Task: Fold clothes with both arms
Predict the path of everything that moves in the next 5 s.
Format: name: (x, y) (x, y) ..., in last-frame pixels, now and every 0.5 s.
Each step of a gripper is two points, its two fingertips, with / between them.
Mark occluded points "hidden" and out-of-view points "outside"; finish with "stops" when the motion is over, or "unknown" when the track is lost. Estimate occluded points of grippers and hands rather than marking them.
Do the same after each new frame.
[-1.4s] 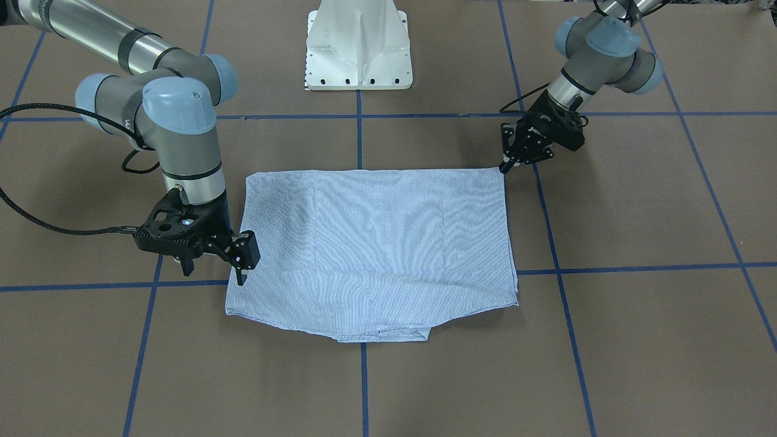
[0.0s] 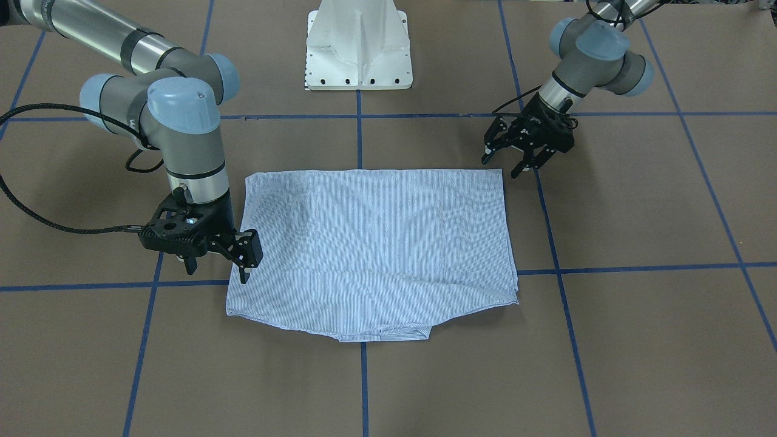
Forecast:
light blue striped shirt: (375, 250) (378, 250) (380, 250) (382, 250) (409, 274) (433, 297) (433, 301) (433, 306) stops
robot's left gripper: (512, 177)/(482, 162) (497, 178)/(480, 170) (490, 174)/(487, 173) (510, 183)/(510, 183) (568, 265)/(568, 264) (566, 382)/(566, 382) (552, 403)/(547, 402) (589, 361)/(539, 344) (594, 345)/(542, 326) (593, 336)/(542, 317) (595, 333)/(544, 314)
robot's right gripper: (244, 280)/(196, 272) (245, 279)/(197, 271) (245, 279)/(197, 271) (246, 278)/(198, 271) (257, 272)/(210, 264) (282, 253)/(236, 247) (301, 233)/(256, 228) (325, 215)/(284, 206) (351, 191)/(318, 175) (357, 197)/(328, 180) (362, 202)/(338, 187)

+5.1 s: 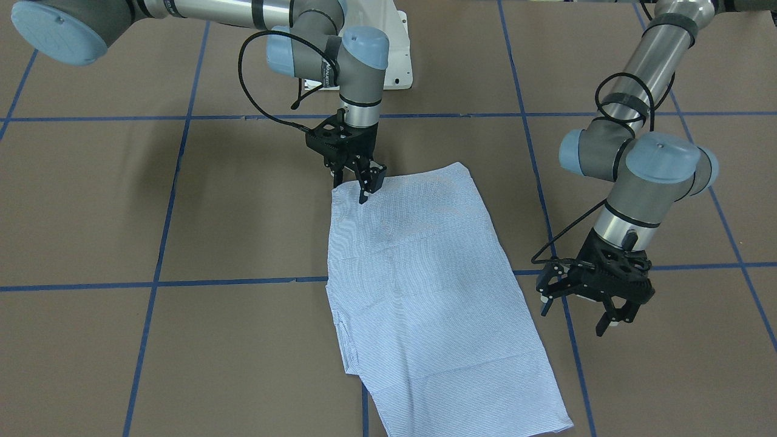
light blue striped shirt: (433, 311) (433, 311) (433, 311) (433, 311) (433, 311) (433, 311) (433, 311) (433, 311) (433, 311) (433, 311) (420, 286)
robot's left gripper: (596, 333)/(545, 314) (596, 332)/(545, 314) (597, 332)/(546, 314) (595, 331)/(544, 312) (576, 300)/(529, 280) (543, 225)/(503, 208) (502, 195)/(466, 186) (486, 190)/(455, 187) (473, 184)/(447, 180) (461, 178)/(449, 177) (448, 168)/(448, 168)
robot's right gripper: (362, 202)/(338, 188) (365, 205)/(343, 192) (365, 206)/(348, 195) (361, 201)/(360, 200) (367, 198)/(366, 197) (367, 198)/(366, 197) (367, 198)/(366, 198) (367, 198)/(366, 198) (367, 198)/(366, 198) (367, 198)/(365, 198) (358, 196)/(357, 195)

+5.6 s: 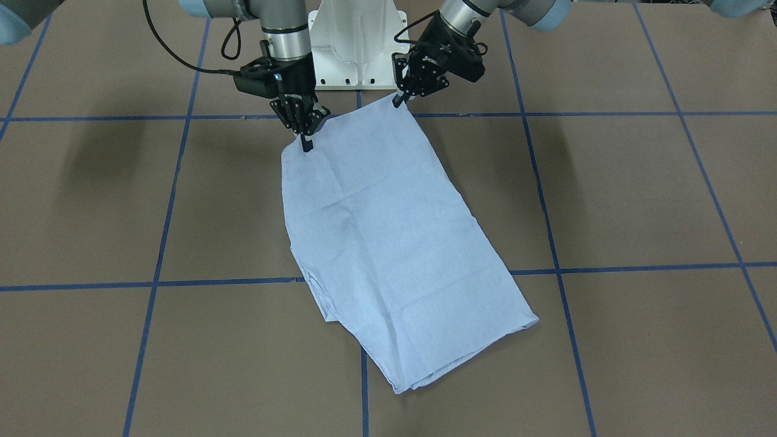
light blue striped shirt: (396, 244) (380, 200) (371, 175) (373, 184) (384, 212) (389, 225) (390, 231) (391, 236) (391, 241) (390, 246) (390, 248)
robot's left gripper: (394, 105)/(394, 104) (402, 56)/(402, 56) (409, 40)/(409, 39) (410, 77)/(409, 76) (434, 147)/(433, 147) (452, 206)/(451, 206) (464, 239)/(463, 239) (470, 254)/(469, 254) (481, 262)/(477, 262) (506, 261)/(469, 256) (513, 255)/(467, 245)
robot's right gripper: (307, 149)/(306, 148) (303, 80)/(301, 80) (306, 80)/(304, 80) (314, 114)/(313, 113) (333, 164)/(331, 164) (350, 212)/(348, 212) (354, 244)/(352, 243) (363, 258)/(361, 257) (359, 272)/(355, 271) (381, 277)/(347, 266) (363, 257)/(320, 243)

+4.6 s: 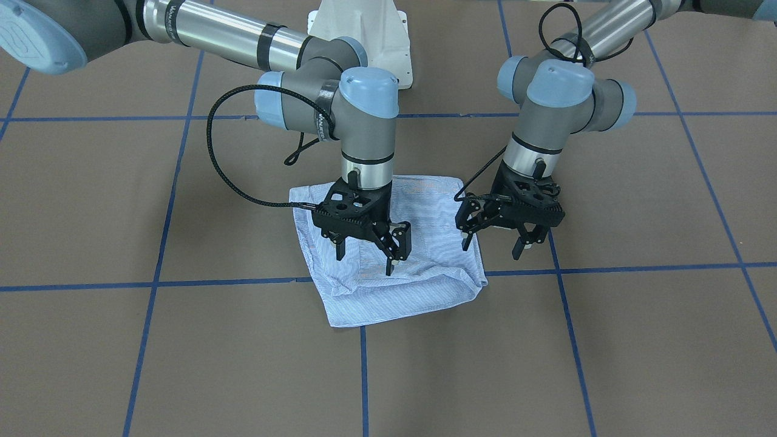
light blue striped shirt: (390, 248) (390, 248) (390, 248) (390, 248) (390, 248) (390, 248) (390, 248) (390, 248) (390, 248) (398, 255) (406, 263)
robot's left gripper: (512, 257)/(466, 249) (513, 254)/(466, 245) (511, 253)/(465, 244) (510, 252)/(464, 242) (510, 251)/(463, 241) (493, 242)/(449, 237) (477, 253)/(441, 251) (468, 280)/(439, 281) (454, 285)/(450, 285) (480, 304)/(479, 304) (496, 311)/(479, 312)
robot's right gripper: (387, 273)/(342, 260) (348, 240)/(305, 227) (344, 200)/(304, 189) (338, 215)/(300, 206) (344, 218)/(305, 210) (328, 214)/(285, 206) (313, 220)/(266, 212) stops

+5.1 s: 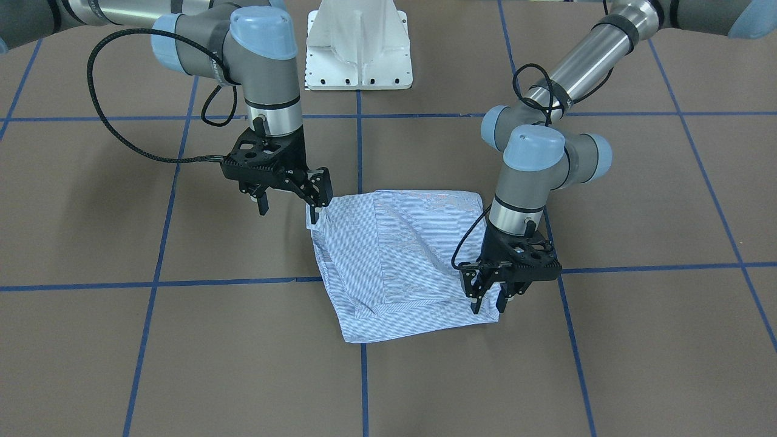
robot's left gripper: (497, 310)/(476, 311) (527, 278)/(481, 266) (639, 238)/(588, 218) outside/(729, 180) outside outside outside outside outside outside outside
robot's right gripper: (313, 222)/(267, 214) (307, 224)/(261, 216) (260, 238)/(208, 232) (84, 248)/(21, 251) outside outside outside outside outside outside outside

